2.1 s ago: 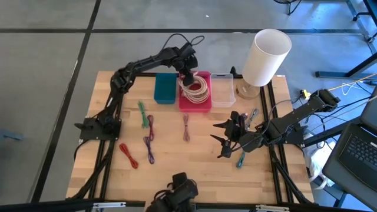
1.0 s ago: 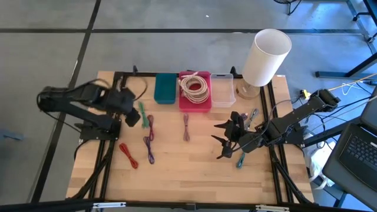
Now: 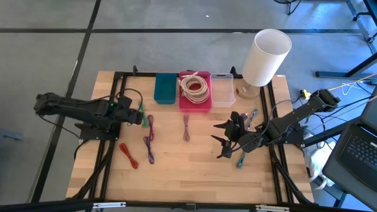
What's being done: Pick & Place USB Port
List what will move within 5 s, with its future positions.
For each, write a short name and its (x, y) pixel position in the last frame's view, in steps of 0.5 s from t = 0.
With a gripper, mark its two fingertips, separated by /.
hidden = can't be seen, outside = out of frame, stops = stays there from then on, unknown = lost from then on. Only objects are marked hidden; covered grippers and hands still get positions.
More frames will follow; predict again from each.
green cable bundle: (143, 115) (142, 114) (141, 114) (140, 113) (148, 104) (156, 95) (164, 87) (166, 88) stops
robot's left gripper: (131, 110)/(137, 112) (136, 110)/(142, 112) (139, 114)/(144, 115) (142, 111)/(142, 111) (151, 80)/(151, 80) (163, 75)/(164, 75) (166, 86)/(166, 86) (167, 85)/(169, 86) (165, 86)/(169, 88) (151, 106)/(154, 110) (140, 135)/(144, 137)

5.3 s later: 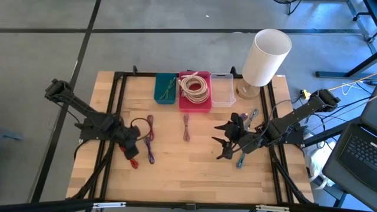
red cable bundle: (128, 155) (128, 155) (128, 155) (135, 151) (142, 147) (149, 136) (157, 96) (160, 65) (166, 71) (164, 82) (167, 87)
robot's left gripper: (133, 148)/(134, 151) (131, 152)/(128, 156) (130, 153)/(128, 158) (130, 151)/(128, 155) (133, 152)/(132, 153) (155, 138)/(155, 139) (167, 88)/(167, 89) (161, 67)/(162, 67) (166, 73)/(167, 73) (164, 83)/(165, 83) (166, 88)/(167, 88)

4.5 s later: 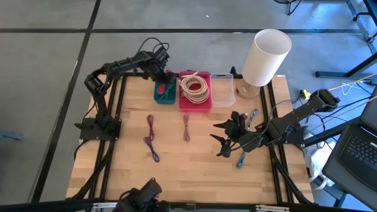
red cable bundle: (164, 82) (167, 87) stops
pink cable bundle: (186, 127) (186, 127) (186, 127) (186, 127) (186, 127) (186, 127) (186, 127) (186, 123) (185, 117) (173, 93) (168, 77)
robot's left gripper: (164, 83)/(165, 83) (166, 88)/(167, 88) (168, 91)/(169, 91) (167, 86)/(172, 86) (157, 88)/(162, 91) (175, 111)/(180, 113) (183, 127)/(187, 127) (189, 126)/(190, 127) (193, 129)/(193, 129) (170, 89)/(170, 89) (169, 76)/(169, 77)
robot's right gripper: (210, 134)/(213, 125) (210, 135)/(213, 126) (210, 136)/(213, 127) (210, 136)/(213, 127) (210, 139)/(213, 130) (210, 141)/(212, 132) stops

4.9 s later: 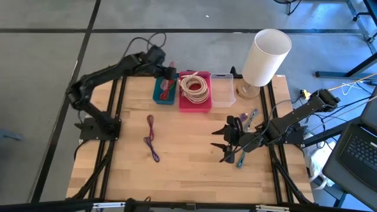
pink cable bundle: (168, 76) (166, 79) (165, 84) (164, 88) stops
robot's left gripper: (168, 75)/(168, 75) (165, 78)/(165, 78) (163, 83)/(163, 83) (165, 89)/(165, 89) (168, 88)/(170, 89) (167, 83)/(170, 84) (149, 93)/(152, 95) (135, 119)/(137, 121) (139, 137)/(141, 139) (148, 146)/(151, 146) (146, 151)/(153, 150)

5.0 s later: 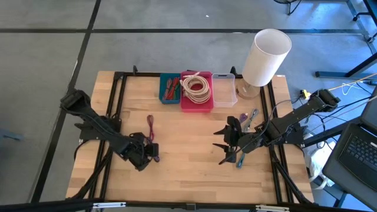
dark purple cable bundle: (151, 150) hidden hidden hidden hidden (178, 140) (183, 137) (191, 132) (194, 132) (194, 132) hidden
robot's left gripper: (146, 151)/(153, 150) (147, 148)/(154, 148) (147, 147)/(151, 147) (140, 147)/(141, 147) (157, 136)/(157, 136) (172, 139)/(172, 139) (191, 135)/(191, 135) (194, 133)/(194, 133) (197, 133)/(197, 133) stops
robot's right gripper: (213, 144)/(214, 134) (215, 144)/(215, 135) (215, 144)/(215, 135) (215, 144)/(216, 135) (213, 143)/(214, 133) (206, 145)/(206, 134) (205, 145)/(205, 134) (204, 141)/(204, 130) (200, 136)/(200, 125) (189, 138)/(189, 127) (189, 133)/(189, 133)

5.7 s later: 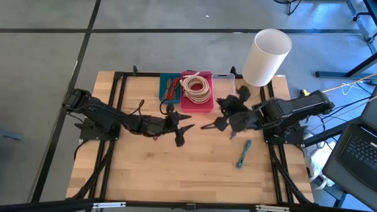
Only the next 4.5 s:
dark purple cable bundle: hidden (227, 86) (226, 82) (223, 85) (219, 91) (218, 92) (216, 92) (216, 92) (216, 92) hidden
robot's left gripper: (192, 118)/(195, 125) (191, 123)/(193, 130) (191, 124)/(193, 132) (191, 126)/(193, 133) (192, 127)/(193, 134) (192, 127)/(193, 135) (192, 128)/(193, 135) (191, 128)/(193, 136) (185, 127)/(187, 134) (159, 130)/(159, 137)
robot's right gripper: (217, 101)/(217, 101) (222, 77)/(222, 77) (222, 71)/(223, 71) (218, 80)/(219, 79) (216, 85)/(216, 85) (215, 87)/(216, 87) (215, 86)/(218, 85) (215, 82)/(219, 80) (212, 82)/(216, 79) (213, 99)/(217, 94)

